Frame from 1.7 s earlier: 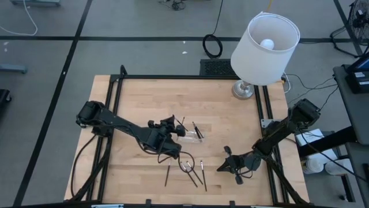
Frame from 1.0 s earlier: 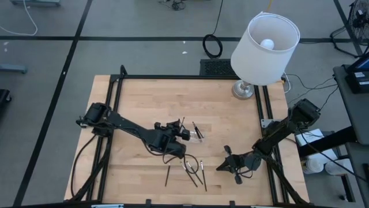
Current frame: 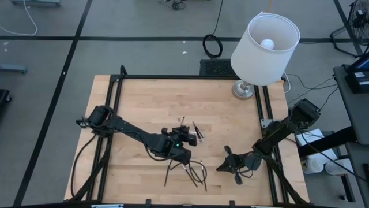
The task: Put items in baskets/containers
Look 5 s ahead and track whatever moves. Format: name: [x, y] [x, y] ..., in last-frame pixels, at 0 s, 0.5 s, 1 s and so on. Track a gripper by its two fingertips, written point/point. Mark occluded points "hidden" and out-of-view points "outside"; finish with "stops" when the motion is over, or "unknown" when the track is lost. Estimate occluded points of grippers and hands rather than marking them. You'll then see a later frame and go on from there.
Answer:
robot's left gripper: [190, 126]/[187, 125] [179, 118]/[177, 119] [158, 146]/[157, 151] [168, 137]/[168, 141] [166, 136]/[167, 141] [162, 123]/[164, 128] [163, 115]/[165, 119] stops
robot's right gripper: [216, 171]/[216, 171] [216, 171]/[216, 171] [217, 174]/[217, 174] [206, 160]/[206, 160] [203, 152]/[203, 152] [203, 161]/[203, 160] [200, 162]/[202, 158] [198, 165]/[200, 160] [201, 165]/[203, 160] [204, 165]/[206, 160] [204, 163]/[207, 158]

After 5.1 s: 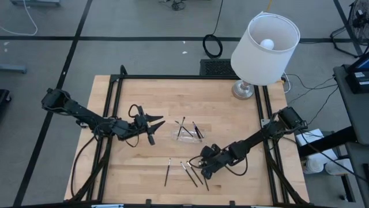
thin black paintbrush: [204, 176] [204, 176] [204, 176] [214, 169] hidden hidden hidden hidden hidden [187, 131] [187, 131]
robot's right gripper: [204, 163]/[206, 158] [203, 163]/[206, 158] [205, 161]/[207, 158] [206, 159]/[206, 159] [200, 159]/[200, 159] [198, 139]/[198, 139] [181, 121]/[181, 121] [177, 123]/[177, 123] [178, 127]/[178, 127] [178, 128]/[180, 123] [190, 159]/[190, 152]

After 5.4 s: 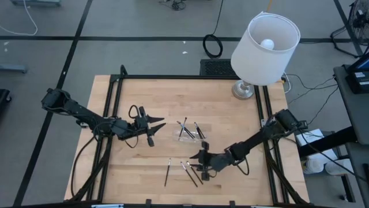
thin black paintbrush: [195, 173] hidden hidden [195, 173] [195, 173] [199, 172] [205, 171] [210, 169] hidden hidden hidden
robot's right gripper: [189, 164]/[189, 159] [181, 173]/[181, 166] [184, 167]/[185, 161] [189, 169]/[190, 163] [189, 167]/[190, 162] [190, 169]/[191, 165] [209, 164]/[209, 161] [214, 166]/[214, 165] [211, 172]/[211, 168] [198, 175]/[198, 169] [197, 174]/[197, 169]

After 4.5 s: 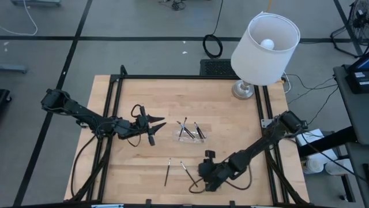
robot's right gripper: [198, 175]/[198, 169] [197, 174]/[197, 169] [197, 172]/[197, 169] [199, 169]/[199, 169] [194, 166]/[194, 166] [181, 158]/[181, 158] [175, 123]/[175, 123] [184, 119]/[184, 119] [183, 124]/[183, 124] [181, 126]/[182, 123] [184, 155]/[183, 148]

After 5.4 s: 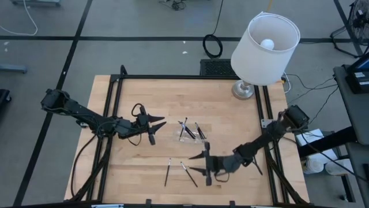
robot's left gripper: [165, 117]/[166, 122] [165, 119]/[167, 124] [166, 129]/[166, 134] [161, 145]/[161, 151] [159, 146]/[159, 151] [159, 145]/[159, 150] [159, 146]/[159, 152] [160, 147]/[160, 152] [165, 156]/[164, 161] [173, 160]/[171, 165] [175, 164]/[173, 173]
robot's right gripper: [188, 166]/[189, 158] [194, 180]/[194, 172] [192, 185]/[192, 178] [187, 184]/[188, 177] [184, 183]/[186, 176] [182, 176]/[185, 169] [185, 173]/[187, 168] [187, 171]/[187, 170] [194, 167]/[194, 166] [195, 169]/[195, 169] [196, 170]/[196, 170]

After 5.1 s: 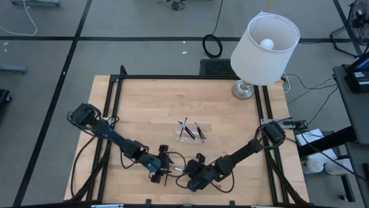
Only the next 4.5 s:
thin black paintbrush: [186, 172] [186, 172] [186, 172] [186, 172] [186, 172] [186, 172] [186, 172] [186, 172] [184, 169] [181, 164]
robot's left gripper: [174, 164]/[172, 173] [175, 164]/[173, 172] [175, 163]/[174, 171] [173, 163]/[171, 171] [171, 164]/[170, 172] [170, 167]/[169, 171] [170, 169]/[169, 171] [170, 170]/[170, 170] [170, 169]/[170, 169] [170, 160]/[170, 160]
robot's right gripper: [196, 170]/[196, 169] [195, 169]/[195, 169] [195, 169]/[195, 169] [195, 169]/[195, 169] [195, 169]/[195, 169] [195, 169]/[195, 169] [195, 169]/[195, 169] [194, 169]/[195, 168] [191, 174]/[192, 170] [198, 187]/[198, 179]

